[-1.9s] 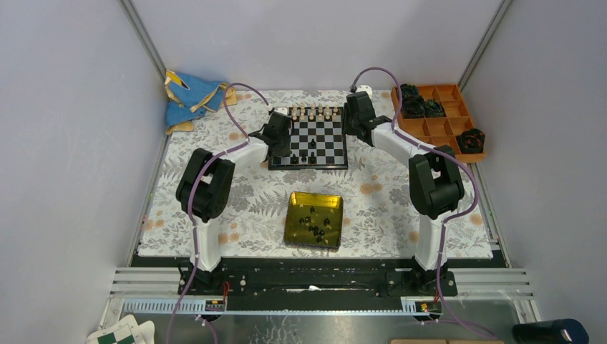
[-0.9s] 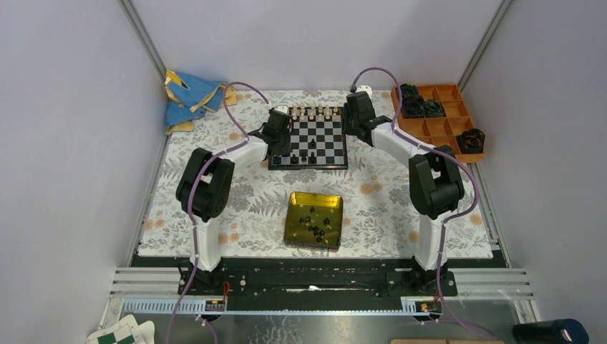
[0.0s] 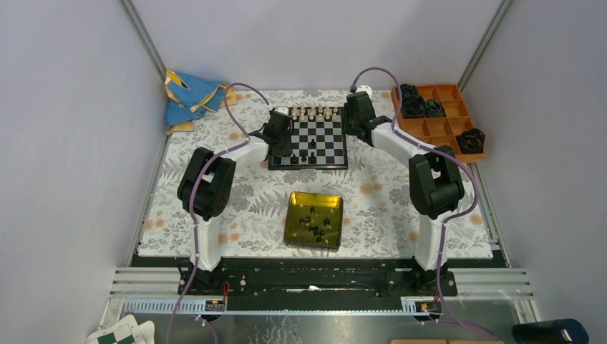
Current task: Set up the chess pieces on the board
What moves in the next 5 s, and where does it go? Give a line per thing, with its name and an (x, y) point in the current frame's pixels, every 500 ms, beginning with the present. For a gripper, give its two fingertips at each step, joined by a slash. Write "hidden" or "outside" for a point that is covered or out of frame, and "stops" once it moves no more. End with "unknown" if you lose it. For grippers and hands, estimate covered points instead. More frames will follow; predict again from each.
robot's left gripper: (279, 149)/(286, 148) (280, 135)/(290, 135) (298, 119)/(309, 119) (305, 132)/(315, 133) (307, 137)/(315, 138) (309, 137)/(311, 137) (304, 137)/(305, 137) (295, 142)/(296, 142) (293, 148)/(293, 148) stops

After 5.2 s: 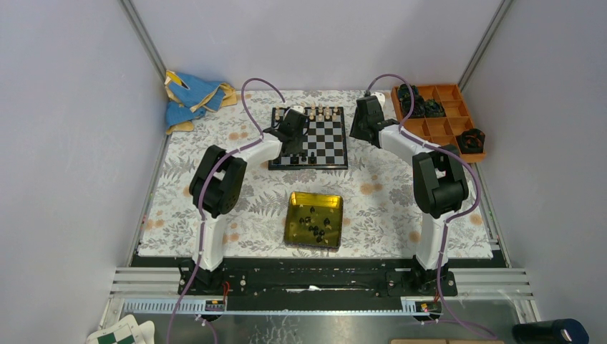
robot's left gripper: (292, 147)/(295, 147) (289, 141)/(300, 141) (272, 132)/(297, 130) (243, 152)/(270, 149) (259, 175)/(283, 179) (299, 197)/(314, 211) (307, 213)/(313, 221) stops
robot's right gripper: (354, 132)/(361, 133) (355, 131)/(362, 133) (344, 127)/(353, 126) (323, 172)/(334, 166) (335, 196)/(345, 190) (364, 155)/(376, 155) (366, 148)/(377, 148) stops

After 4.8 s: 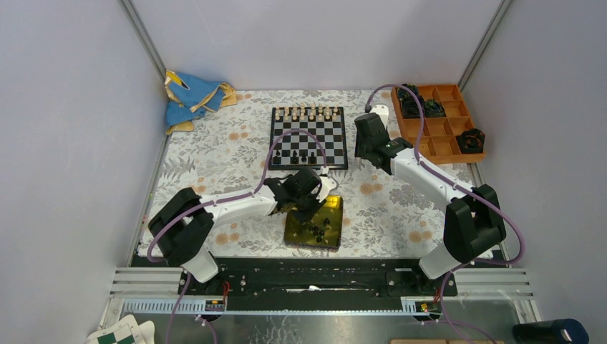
black chess knight: (307, 220) (307, 219) hidden hidden hidden (285, 161) (285, 160) (285, 160) (285, 160) hidden hidden
robot's left gripper: (308, 215)/(311, 219) (309, 218)/(310, 218) (316, 201)/(316, 201) (303, 169)/(303, 170) (286, 157)/(286, 157) (281, 157)/(281, 157) (283, 156)/(283, 156) (282, 156)/(285, 156) (279, 153)/(284, 154) (291, 160)/(297, 162) (304, 192)/(310, 196)

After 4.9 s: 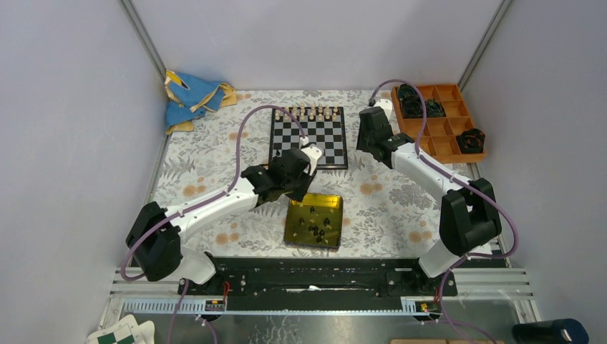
black chess pawn: (312, 210) hidden hidden hidden hidden hidden hidden hidden hidden hidden (304, 152)
robot's left gripper: (300, 188)/(306, 192) (312, 207)/(317, 211) (312, 209)/(317, 213) (312, 206)/(317, 209) (313, 206)/(317, 209) (313, 207)/(316, 209) (314, 207)/(315, 207) (313, 200)/(314, 200) (320, 162)/(321, 162) (305, 145)/(305, 145) (302, 141)/(302, 141)

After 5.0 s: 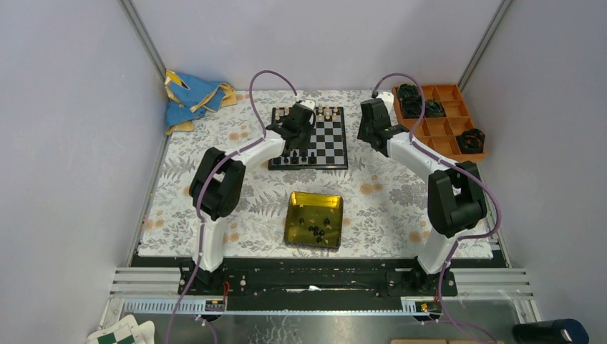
robot's left gripper: (302, 141)/(302, 141) (299, 140)/(299, 140) (300, 144)/(300, 144) (300, 145)/(300, 145) (300, 147)/(301, 147) (300, 148)/(302, 148) (297, 147)/(304, 148) (299, 136)/(306, 136) (284, 135)/(293, 136) (255, 153)/(278, 152) (248, 156)/(275, 153)
robot's right gripper: (365, 132)/(373, 133) (364, 134)/(372, 135) (363, 134)/(371, 135) (363, 135)/(371, 136) (362, 135)/(370, 136) (362, 135)/(370, 136) (362, 135)/(370, 136) (362, 135)/(370, 136) (362, 131)/(370, 131) (320, 157)/(328, 153) (314, 197)/(321, 189)

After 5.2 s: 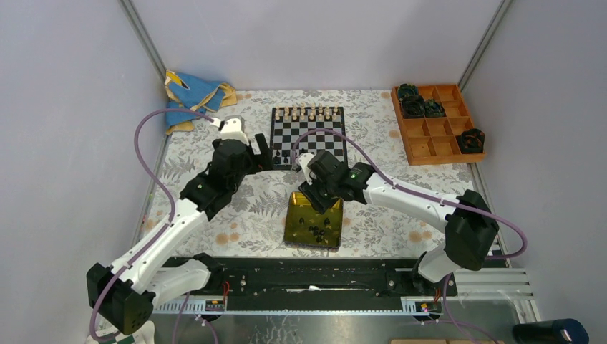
robot's left gripper: (244, 154)/(271, 151) (235, 152)/(262, 146) (234, 152)/(262, 146) (234, 152)/(262, 146) (234, 152)/(261, 146) (234, 152)/(262, 146) (234, 151)/(262, 146) (231, 150)/(259, 145) (222, 136)/(250, 128) (228, 144)/(257, 138) (228, 148)/(257, 143)
robot's right gripper: (314, 207)/(322, 198) (307, 215)/(315, 205) (304, 221)/(311, 211) (299, 221)/(305, 212) (300, 222)/(304, 215) (299, 221)/(301, 217) (299, 218)/(299, 218) (299, 213)/(299, 212) (298, 179)/(298, 179) (310, 125)/(311, 125) (311, 132)/(311, 132)

